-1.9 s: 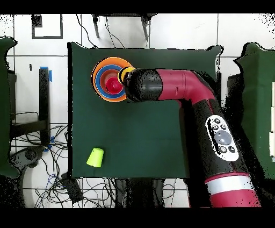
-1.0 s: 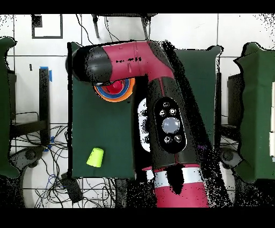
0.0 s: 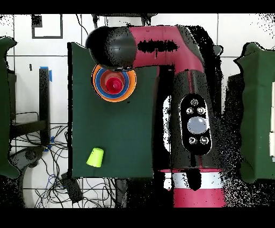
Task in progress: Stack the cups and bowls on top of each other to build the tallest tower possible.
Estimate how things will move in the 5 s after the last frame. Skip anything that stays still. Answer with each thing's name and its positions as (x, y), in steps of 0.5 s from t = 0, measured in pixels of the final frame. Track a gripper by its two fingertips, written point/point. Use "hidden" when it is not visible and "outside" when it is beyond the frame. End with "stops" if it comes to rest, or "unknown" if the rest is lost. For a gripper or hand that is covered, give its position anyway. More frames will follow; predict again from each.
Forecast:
gripper: (129, 46)/(129, 46) (135, 46)/(135, 46) (133, 49)/(133, 49) (134, 55)/(134, 55) (136, 64)/(136, 64) (133, 69)/(133, 69) (128, 74)/(128, 74) (126, 75)/(126, 75) (126, 76)/(126, 76) (123, 80)/(123, 80) (121, 86)/(121, 86)

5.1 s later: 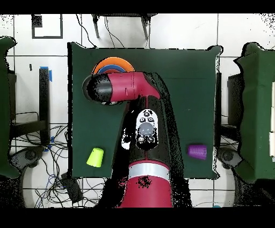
gripper: (120, 86)/(120, 86) (118, 86)/(124, 87) (119, 87)/(128, 89) (121, 86)/(130, 88) (142, 78)/(152, 81) (181, 77)/(190, 82) (198, 88)/(206, 94) (196, 105)/(204, 111) (196, 118)/(203, 123) (201, 132)/(208, 136) (202, 142)/(209, 146)

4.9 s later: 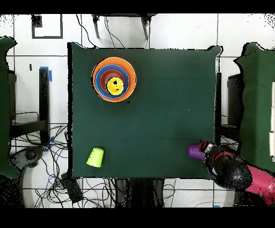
purple cup: (198, 152) (198, 152) (198, 152) (197, 152) (197, 150) (194, 148) (186, 146) (178, 145) (173, 145) (171, 141) (169, 139)
gripper: (202, 139)/(209, 143) (201, 145)/(208, 148) (203, 148)/(210, 151) (198, 152)/(204, 155) (197, 150)/(204, 153) (196, 145)/(202, 148) (184, 141)/(190, 144) (175, 136)/(181, 138) (168, 137)/(174, 139) (166, 134)/(169, 135) (166, 133)/(166, 133)

